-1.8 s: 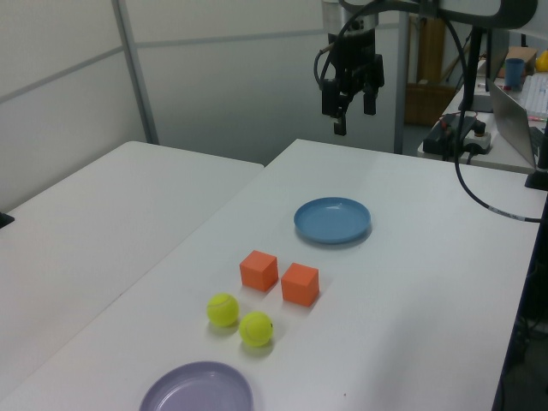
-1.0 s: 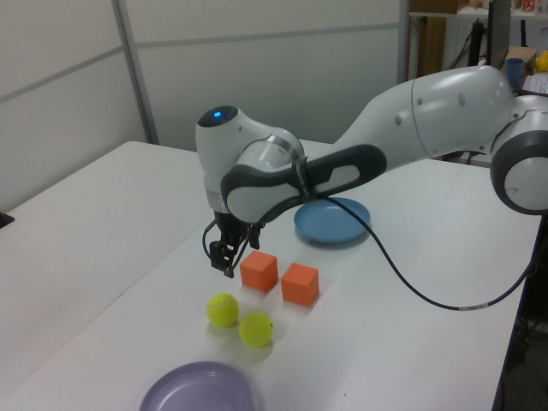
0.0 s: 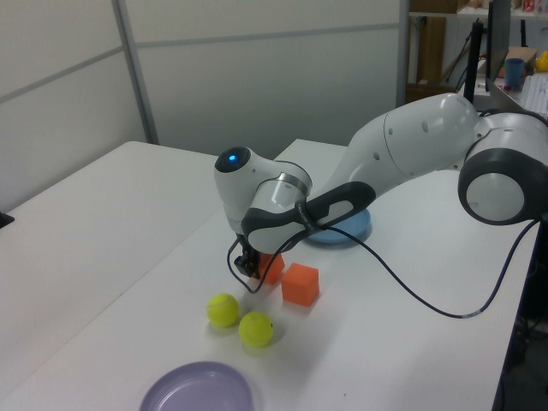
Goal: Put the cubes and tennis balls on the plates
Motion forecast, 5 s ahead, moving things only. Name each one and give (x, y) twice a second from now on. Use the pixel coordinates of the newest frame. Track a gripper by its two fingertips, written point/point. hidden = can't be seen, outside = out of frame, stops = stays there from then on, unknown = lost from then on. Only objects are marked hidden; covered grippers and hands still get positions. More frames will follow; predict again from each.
orange cube: (266, 266) (302, 198) (337, 215) (339, 214) stops
orange cube: (301, 284) (301, 284) (301, 284) (301, 284) (301, 284) (301, 284) (301, 263) (317, 224) (326, 218) stops
gripper: (272, 257)/(258, 277) (304, 193)/(288, 208) (345, 192)/(325, 209) (351, 180)/(325, 202) (329, 233)/(310, 265) (317, 261)/(300, 293) (314, 271)/(302, 295) (335, 211)/(321, 229) (345, 207)/(328, 228) (336, 200)/(313, 224) (270, 236)/(248, 264)

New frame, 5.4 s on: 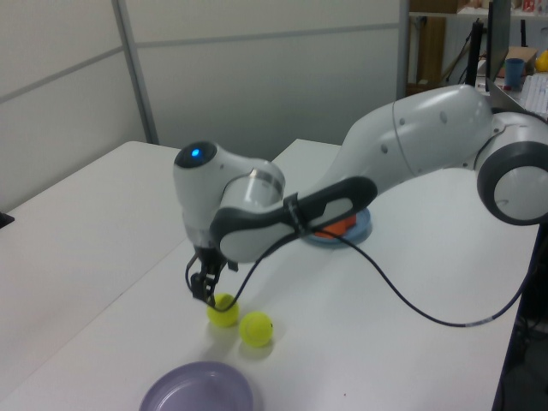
yellow tennis ball: (223, 310) (223, 309) (209, 312) (190, 341) (197, 381) (204, 393) (203, 393) (203, 393) (203, 393) (203, 393) (209, 401)
yellow tennis ball: (256, 329) (256, 329) (256, 329) (256, 333) (256, 339) (256, 335) (262, 325) (272, 323) (245, 316) (214, 330) (201, 368)
gripper: (234, 271)/(213, 302) (230, 294)/(214, 325) (226, 297)/(213, 322) (184, 328)/(167, 357) (200, 353)/(180, 398) (224, 323)/(204, 366) (273, 295)/(256, 333) (280, 304)/(265, 342) (282, 309)/(270, 337) (214, 317)/(199, 345) (204, 350)/(188, 387)

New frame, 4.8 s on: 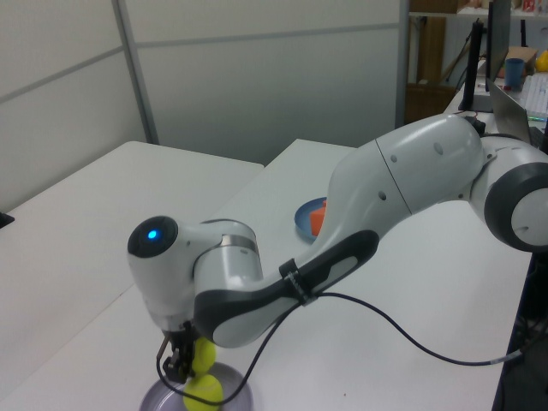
yellow tennis ball: (203, 393) (218, 409) stops
yellow tennis ball: (198, 354) (205, 385) (218, 385) (223, 379) stops
gripper: (204, 343)/(191, 374) (203, 341)/(183, 386) (234, 248)/(210, 286) (304, 156)/(280, 186) (355, 119)/(330, 137) (360, 117)/(333, 135) (360, 118)/(334, 136) (359, 119)/(336, 140) (353, 128)/(335, 144) (347, 138)/(343, 142) (346, 139)/(344, 141)

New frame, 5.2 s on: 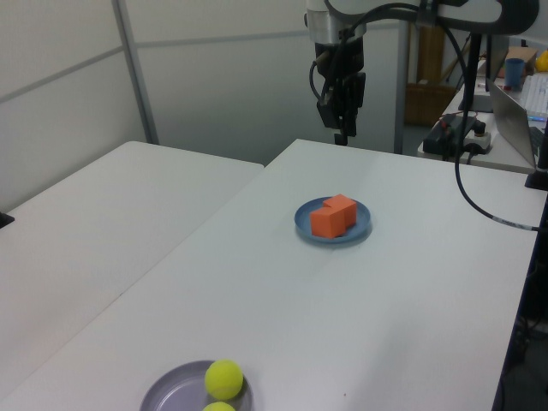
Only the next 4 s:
gripper: (349, 136)/(341, 143) (354, 125)/(335, 145) (356, 121)/(334, 144) (356, 121)/(335, 143) (355, 124)/(336, 144) (354, 128)/(338, 144) (354, 127)/(338, 144) (351, 134)/(341, 143) (346, 139)/(346, 139)

